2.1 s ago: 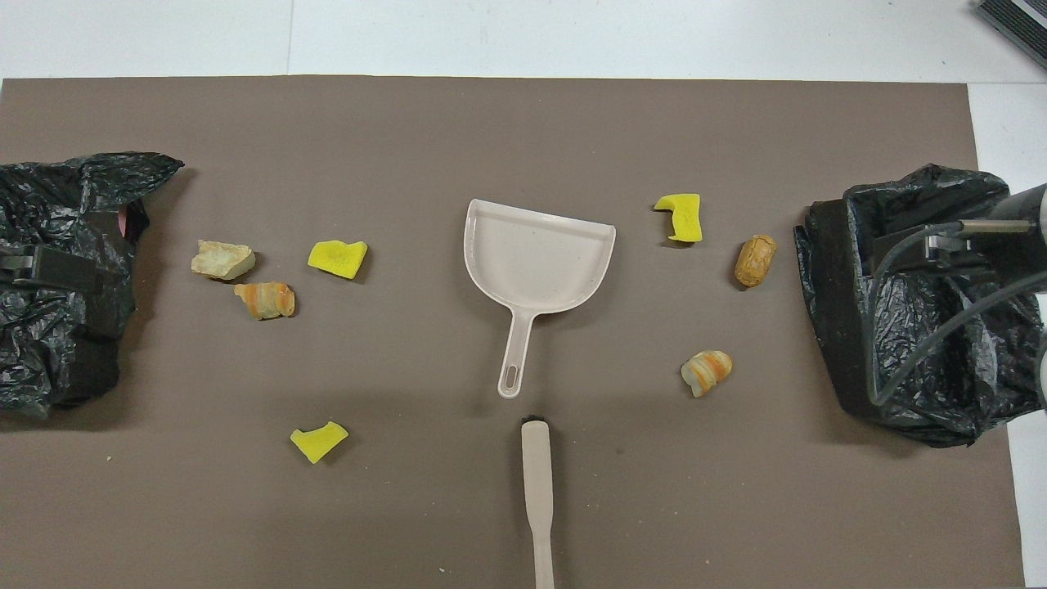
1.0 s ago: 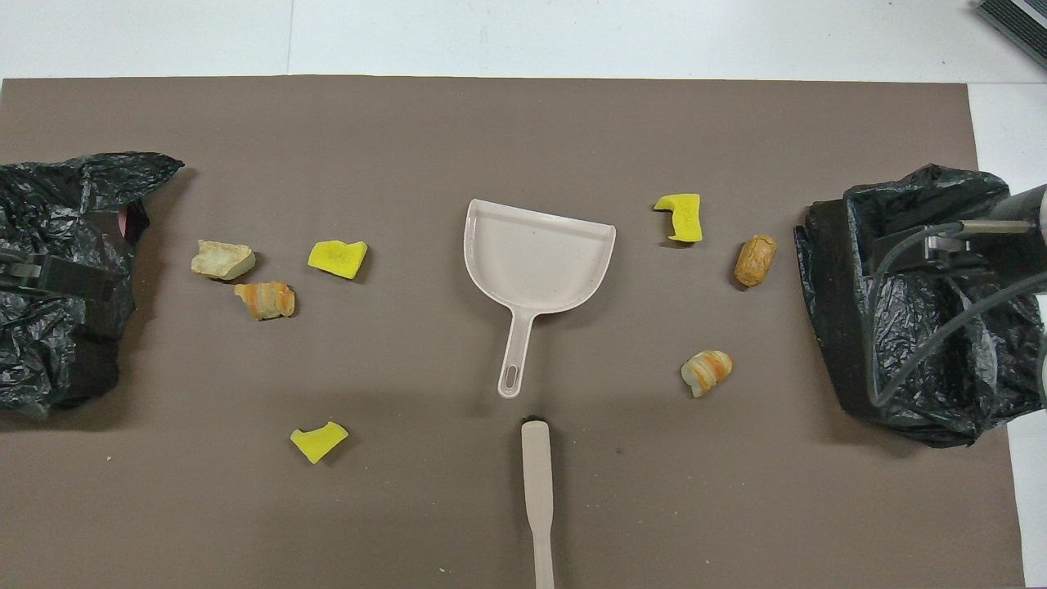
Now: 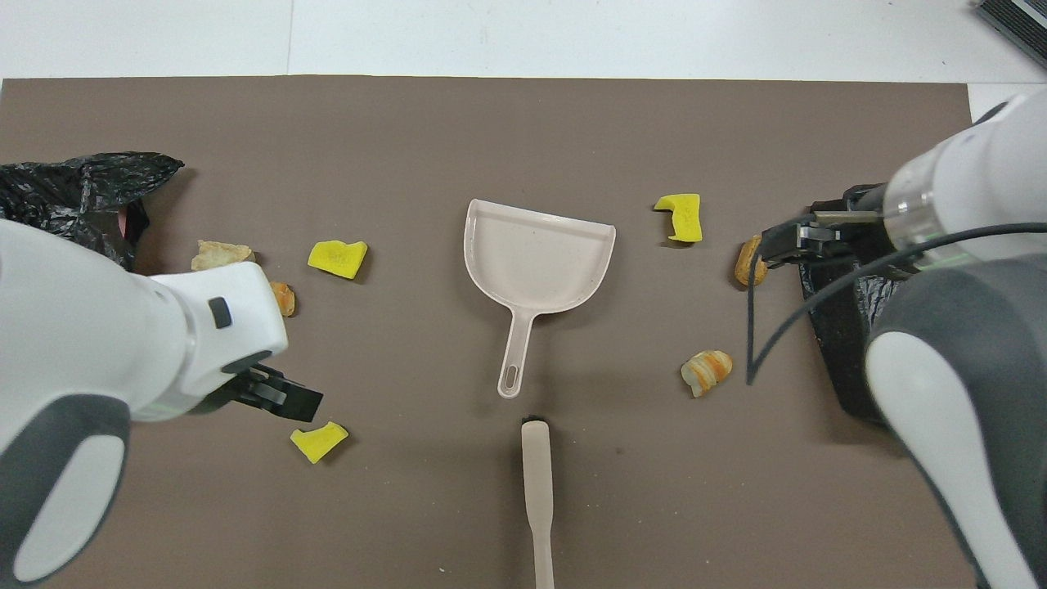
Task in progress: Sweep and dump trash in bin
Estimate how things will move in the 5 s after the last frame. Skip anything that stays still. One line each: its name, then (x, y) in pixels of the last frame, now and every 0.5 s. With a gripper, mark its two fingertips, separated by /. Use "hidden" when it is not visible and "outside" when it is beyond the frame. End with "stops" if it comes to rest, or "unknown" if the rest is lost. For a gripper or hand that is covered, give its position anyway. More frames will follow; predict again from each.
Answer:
beige dustpan: (537, 278) (537, 278) (537, 278) (537, 278) (535, 278) (532, 277) (511, 265) (536, 232) (532, 264) (539, 287) (531, 311)
beige hand brush: (540, 515) (540, 515) (540, 515) (540, 515) (540, 515) (540, 515) (540, 515) (540, 515) (541, 519) (489, 500) (377, 459)
robot's left gripper: (299, 394)/(221, 363) (392, 471)/(320, 436) (439, 505)/(376, 468) (487, 550)/(429, 515) (539, 578)/(479, 552) (561, 561)/(501, 538) (568, 572)/(518, 556) (561, 567)/(529, 556) (550, 568)/(531, 562) (499, 548)/(481, 546) (390, 496)/(371, 499)
robot's right gripper: (856, 264)/(771, 260) (680, 264)/(607, 260) (560, 289)/(493, 280) (531, 323)/(470, 314) (535, 341)/(483, 332) (522, 339)/(502, 335) (529, 323)/(508, 327) (603, 276)/(588, 290) (605, 270)/(601, 290) (607, 266)/(610, 286) (596, 289)/(599, 310)

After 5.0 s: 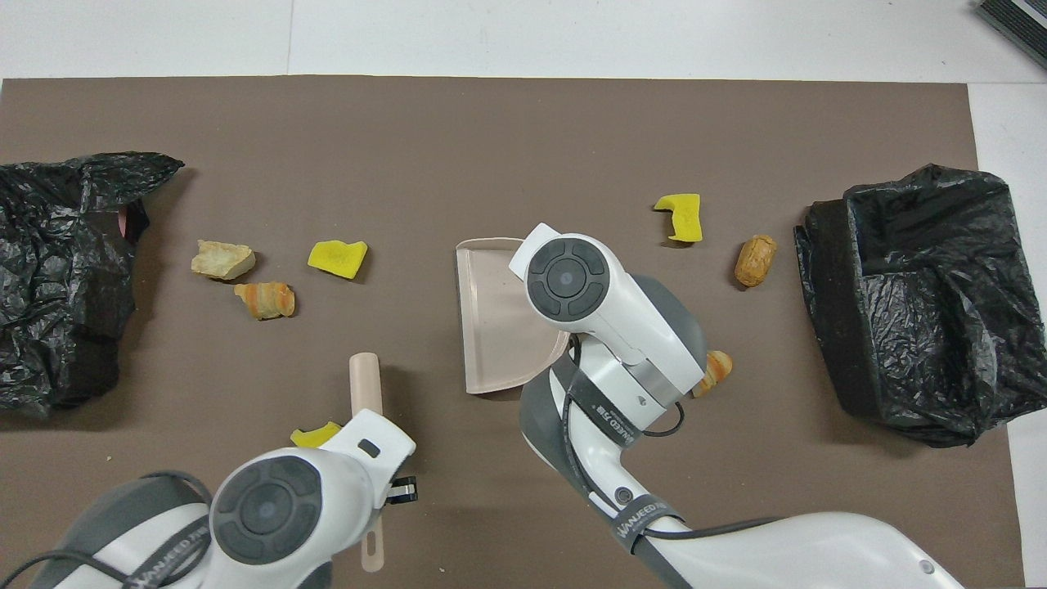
beige dustpan: (530, 313) (523, 319) (515, 326) stops
beige hand brush: (370, 456) (324, 479) (279, 502) (311, 490) (347, 474) (364, 441) (280, 388) (199, 334) (153, 289) (219, 291) (310, 310)
yellow sponge scrap: (319, 442) (319, 442) (319, 442) (331, 423) (346, 401) (390, 369) (391, 365) (393, 362) (393, 362) (393, 362) (399, 372)
yellow sponge scrap: (337, 259) (337, 259) (337, 259) (337, 259) (337, 259) (337, 259) (337, 259) (337, 259) (337, 259) (349, 261) (408, 275)
pale bread chunk: (222, 259) (222, 259) (222, 259) (222, 259) (222, 259) (222, 259) (222, 259) (222, 259) (229, 258) (268, 260) (360, 287)
striped croissant piece: (265, 299) (265, 299) (265, 299) (265, 299) (265, 299) (265, 299) (265, 299) (265, 299) (265, 299) (278, 305) (324, 322)
robot's left gripper: (383, 492)/(363, 496) (307, 482)/(288, 491) (321, 516)/(305, 531) (363, 531)/(349, 547) (380, 498)/(365, 511) (389, 474)/(372, 480) (307, 418)/(289, 422) (186, 375)/(167, 377) (145, 324)/(126, 324) (217, 324)/(199, 323) (300, 343)/(283, 337)
robot's right gripper: (595, 290)/(598, 310) (589, 298)/(591, 318) (578, 306)/(580, 327) stops

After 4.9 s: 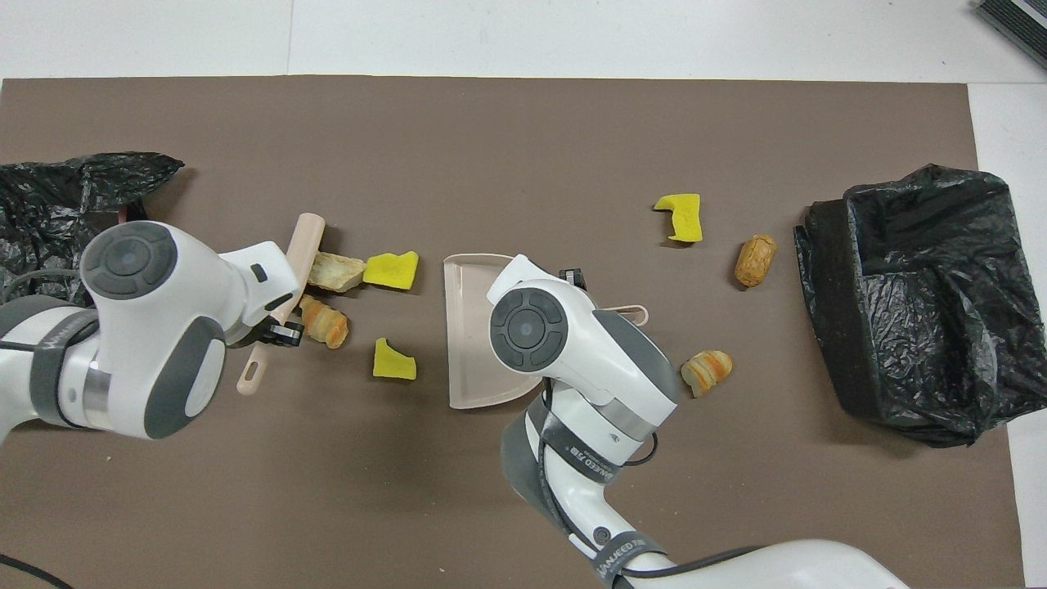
beige hand brush: (285, 299) (397, 345) (425, 373) (341, 386) (330, 442) (381, 461) (422, 437) (463, 410) (443, 392) (366, 349) (424, 383)
yellow sponge scrap: (393, 362) (420, 407) (422, 411) (422, 411) (422, 411) (422, 411) (441, 396) (484, 366) (482, 354) stops
yellow sponge scrap: (389, 270) (474, 293) hidden (507, 308) (505, 314) (508, 318) (509, 320) hidden hidden hidden hidden
pale bread chunk: (334, 272) (452, 342) (503, 367) (500, 367) (501, 375) (509, 380) stops
striped croissant piece: (324, 322) hidden hidden (378, 363) (378, 363) (378, 363) (391, 340) (408, 318) (408, 314) (410, 314) (462, 331)
robot's left gripper: (279, 335)/(262, 331) (382, 383)/(367, 374) (437, 400)/(421, 395) (326, 420)/(308, 421) (335, 480)/(317, 490) (405, 489)/(389, 501) (453, 462)/(439, 473) (479, 443)/(463, 445) (457, 431)/(439, 432) (358, 376)/(341, 378) (426, 421)/(409, 419)

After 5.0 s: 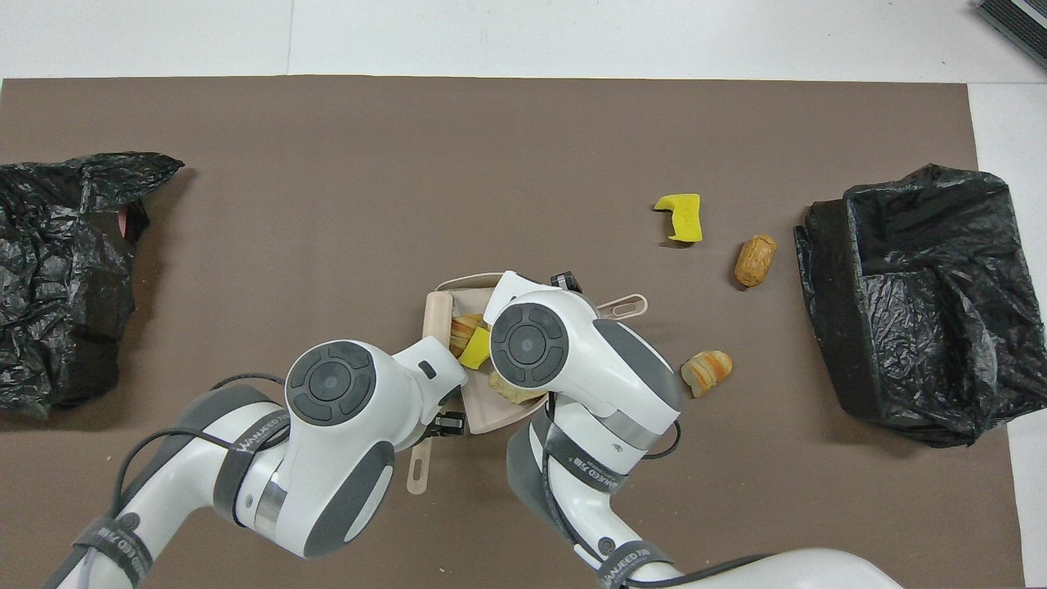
beige dustpan: (519, 344) (523, 342) (566, 313) (652, 262) (812, 247) (952, 276) (994, 290) (1009, 296) (1035, 298) (1038, 269) (954, 248)
beige hand brush: (430, 386) (429, 375) (396, 364) (417, 397) (465, 462) (483, 483) stops
yellow sponge scrap: (478, 347) (488, 345) (535, 313) (625, 261) (784, 245) (927, 275) (969, 289) (962, 299) (928, 305) stops
yellow sponge scrap: hidden hidden hidden (674, 221) (818, 213) (963, 240) (1011, 255) (1007, 270) (975, 297) (982, 303) hidden
pale bread chunk: (517, 380) (521, 377) (565, 346) (652, 297) (810, 284) (956, 313) (993, 329) (964, 349) (931, 364) (919, 364) (914, 362)
striped croissant piece: (466, 332) (469, 335) (511, 301) (595, 243) (752, 226) (893, 256) (931, 270) (926, 271) (888, 262) (881, 255) (882, 254)
robot's left gripper: (433, 424)/(416, 423) (450, 415)/(434, 417) (382, 380)/(366, 384) (416, 427)/(399, 428) (481, 501)/(463, 502) (497, 522)/(468, 524) (474, 439)/(412, 454) (375, 346)/(311, 364) (244, 298)/(174, 304) (132, 279)/(53, 281) (88, 275)/outside
robot's right gripper: (581, 310)/(587, 329) (583, 309)/(590, 328) (608, 288)/(613, 308) (738, 232)/(741, 255) (914, 217)/(915, 242) outside outside outside outside outside outside

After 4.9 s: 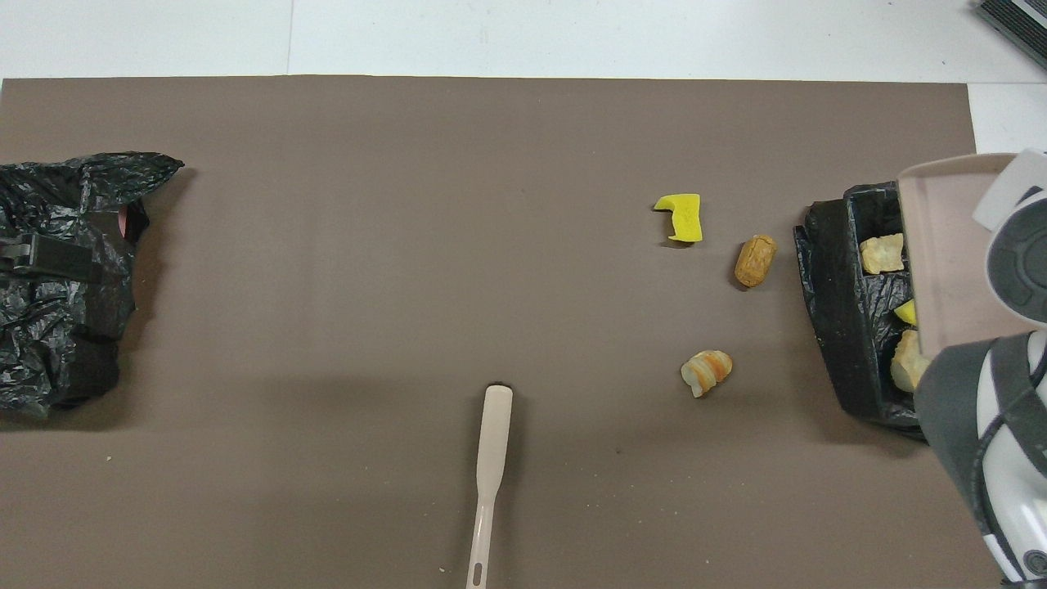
beige dustpan: (998, 254) (801, 228) (659, 200) (569, 215) (506, 229) (490, 244) (487, 254) stops
robot's left gripper: (90, 273)/(2, 276) (94, 278)/(3, 284) (100, 283)/(9, 289) (125, 296)/(34, 298) (127, 298)/(37, 299) (129, 298)/(39, 299) (146, 300)/(57, 299) (184, 296)/(98, 291) (267, 284)/(189, 273) (396, 286)/(326, 279) (483, 304)/(419, 302)
robot's right gripper: outside (919, 253)/(907, 278) (715, 270)/(693, 281) (556, 272)/(535, 274) (508, 289)/(488, 289) (500, 308)/(480, 307) (498, 301)/(464, 301) (520, 351)/(458, 351) (517, 471)/(448, 461) (521, 553)/(457, 537) (513, 566)/(452, 548)

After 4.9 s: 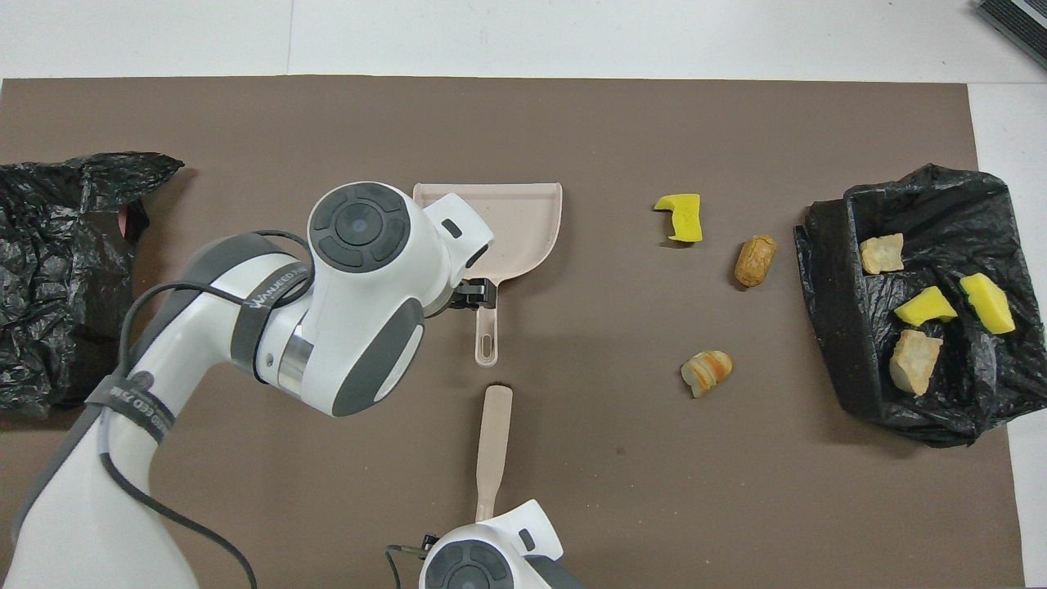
beige dustpan: (487, 254) (487, 254) (487, 254) (470, 242) (479, 252) (494, 295) (514, 337) (515, 354) (509, 343) (508, 333) (505, 324)
beige hand brush: (489, 481) (489, 481) (510, 489) (621, 488) (715, 457) (730, 433) (669, 422) (597, 434) (585, 406) (662, 331) (740, 289)
striped croissant piece: (705, 373) (705, 373) (705, 373) (705, 373) (705, 373) (705, 373) (649, 372) (569, 384) (545, 379) (543, 367) (538, 353)
robot's left gripper: (472, 300)/(406, 297) (500, 319)/(439, 319) (496, 325)/(461, 325) (472, 312)/(452, 312) (434, 318)/(417, 307) (409, 333)/(401, 314) (430, 363)/(426, 342) (429, 379)/(426, 359) (428, 372)/(423, 351) (426, 369)/(420, 349) (418, 364)/(410, 345)
robot's right gripper: (513, 567)/(451, 548) (493, 556)/(465, 545) (493, 561)/(475, 555) (600, 557)/(583, 548) (711, 522)/(692, 514) (731, 498)/(713, 492) (663, 479)/(645, 473) (594, 506)/(576, 502) (572, 494)/(554, 493) (662, 383)/(644, 383) (766, 343)/(746, 344)

